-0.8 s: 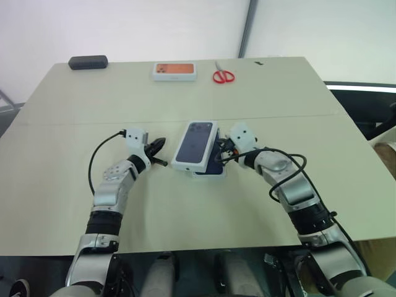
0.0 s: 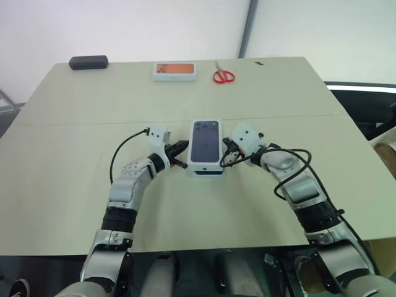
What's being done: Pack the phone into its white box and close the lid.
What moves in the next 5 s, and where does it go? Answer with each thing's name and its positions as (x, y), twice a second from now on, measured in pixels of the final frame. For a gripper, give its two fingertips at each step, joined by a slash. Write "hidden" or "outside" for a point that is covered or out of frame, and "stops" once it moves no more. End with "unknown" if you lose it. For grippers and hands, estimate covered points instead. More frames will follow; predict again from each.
white box lid with blue phone picture: (206, 145) (208, 147) (210, 149) (210, 149) (210, 149) (210, 150) (211, 152) (212, 152) (210, 157) stops
left gripper: (189, 142)/(187, 166) (191, 147)/(188, 173) (192, 151)/(188, 178) (191, 147)/(189, 172) (192, 141)/(192, 166) (193, 141)/(192, 166) (194, 142)/(192, 169) (196, 142)/(193, 172) (201, 151)/(195, 181) (203, 152)/(197, 182) (203, 146)/(198, 174)
right gripper: (223, 140)/(226, 162) (224, 143)/(228, 166) (224, 146)/(232, 171) (226, 144)/(233, 170) (225, 143)/(230, 165) (226, 143)/(230, 166) (228, 142)/(231, 168) (230, 140)/(233, 166) (227, 150)/(232, 177) (223, 153)/(229, 181) (217, 150)/(222, 178)

